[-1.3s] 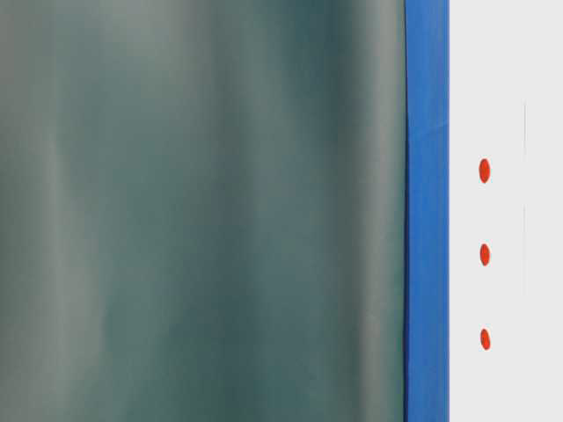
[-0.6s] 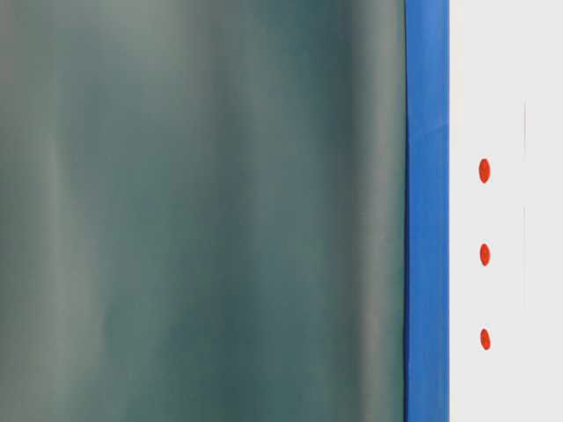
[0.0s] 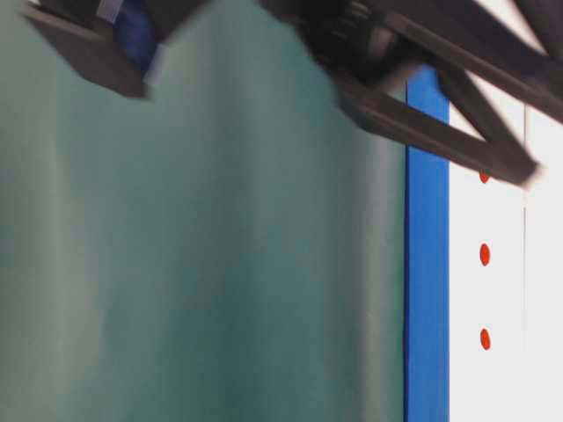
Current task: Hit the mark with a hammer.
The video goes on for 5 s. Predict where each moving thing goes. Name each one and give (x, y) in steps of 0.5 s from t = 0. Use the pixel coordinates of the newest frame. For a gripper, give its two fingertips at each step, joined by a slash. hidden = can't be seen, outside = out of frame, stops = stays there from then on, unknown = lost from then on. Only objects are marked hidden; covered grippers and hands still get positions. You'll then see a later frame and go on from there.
wooden mallet: hidden hidden hidden hidden hidden (352, 307) (322, 290) (237, 299) (209, 302) (199, 303) (199, 303)
right black gripper: (561, 136)/(532, 178) outside outside outside outside (374, 279)/(356, 275) (341, 276)/(324, 273) (259, 302)/(224, 298) (233, 305)/(194, 303) (223, 307)/(183, 305) (223, 308)/(183, 305)

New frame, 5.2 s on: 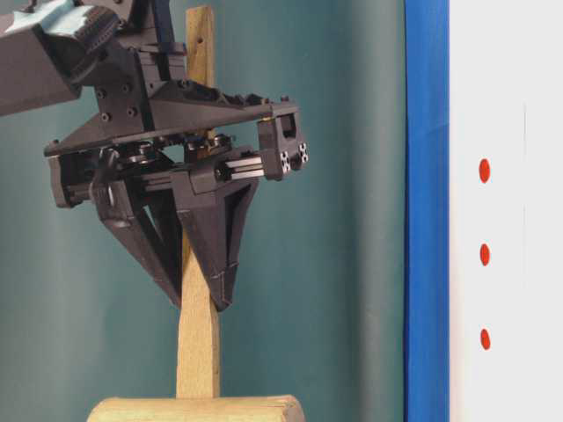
wooden mallet: (199, 303) (202, 303) (205, 302) (209, 302) (219, 305) (251, 305) (235, 312) (233, 314) (234, 310) (262, 291) (264, 273)
right black gripper: (223, 308)/(183, 305) (227, 307)/(186, 305) (230, 306)/(190, 305) (233, 306)/(194, 305) (260, 296)/(186, 301) (263, 266)/(210, 268) (283, 234)/(238, 230) (276, 235)/(258, 238) (276, 235)/(259, 238) (299, 215)/(284, 218) (301, 194)/(286, 197)
left black gripper: outside outside outside (187, 356)/(196, 364) (195, 358)/(204, 364) (242, 372)/(230, 356) (227, 395)/(216, 371) (224, 396)/(211, 372) (222, 396)/(209, 374) (220, 412)/(214, 382) outside

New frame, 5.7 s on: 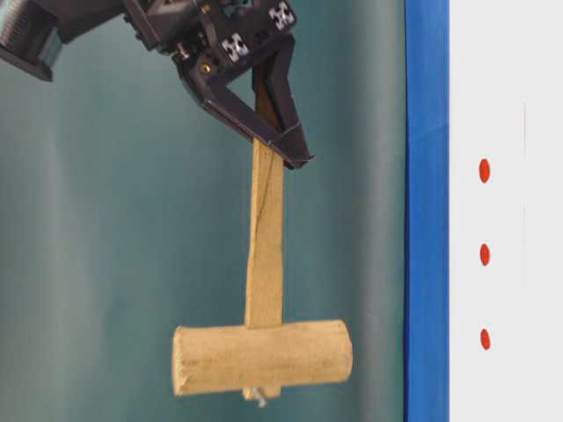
wooden mallet: (265, 246) (273, 229) (281, 211) (289, 194) (353, 176) (368, 155) (369, 133) (369, 111) (361, 112) (319, 129) (304, 184)
right black gripper: (302, 164)/(288, 166) (310, 144)/(296, 146) (319, 124)/(305, 127) (327, 104)/(313, 107) (374, 75)/(359, 77) outside outside outside outside outside (344, 65)/(331, 69)

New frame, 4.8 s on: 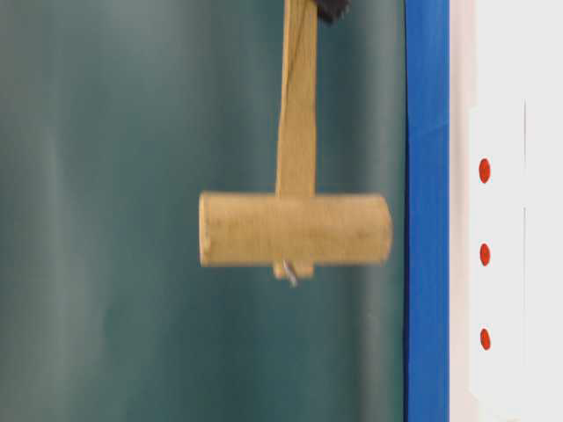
wooden mallet: (296, 141) (317, 259) (317, 265) (317, 266) (317, 266) (317, 266) (318, 266) (340, 271) (341, 278) (341, 285) (335, 286)
right black gripper: (339, 16)/(326, 20) (354, 150)/(339, 154) (353, 158)/(339, 163) (353, 158)/(339, 163) (353, 158)/(339, 163) (353, 158)/(339, 163) (353, 158)/(339, 163) (347, 163)/(318, 166) (344, 165)/(311, 170) (341, 167)/(306, 173) (372, 178)/(331, 187)
left black gripper: outside outside outside outside (313, 329)/(293, 316) (311, 325)/(295, 316) (311, 326)/(296, 317) (326, 332)/(309, 323) (310, 335)/(327, 343) (292, 337)/(345, 363) (283, 338)/(342, 366)

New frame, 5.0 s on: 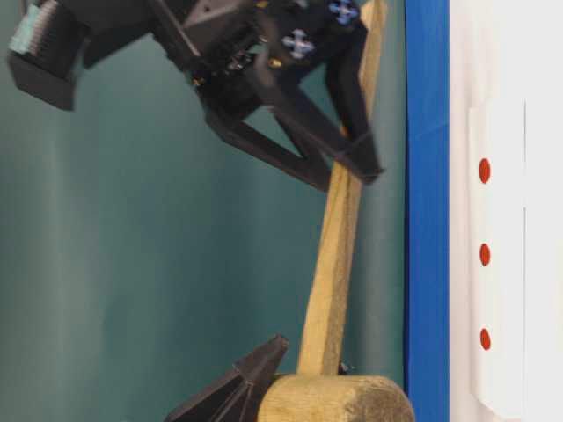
wooden mallet: (334, 286) (327, 286) (314, 294) (320, 292) (326, 282) (372, 257) (391, 257) (465, 267) (523, 273) hidden hidden
right black gripper: (374, 178)/(333, 188) (378, 186)/(355, 193) (375, 191)/(353, 199) (380, 189)/(358, 198) (382, 179)/(361, 187) (378, 125)/(359, 131) (386, 109)/(366, 115) (477, 103)/(446, 110) (553, 108)/(523, 115) (561, 131)/(556, 136) outside
left black gripper: (282, 338)/(342, 366) (274, 336)/(336, 363) (255, 345)/(317, 374) (247, 347)/(324, 383) (245, 368)/(308, 400) outside outside outside outside outside outside

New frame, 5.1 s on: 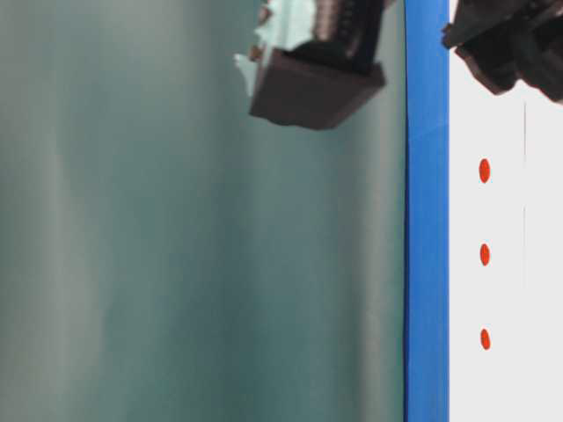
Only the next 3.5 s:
right black gripper: outside outside outside (408, 163)/(360, 172) (326, 119)/(296, 127) outside outside outside

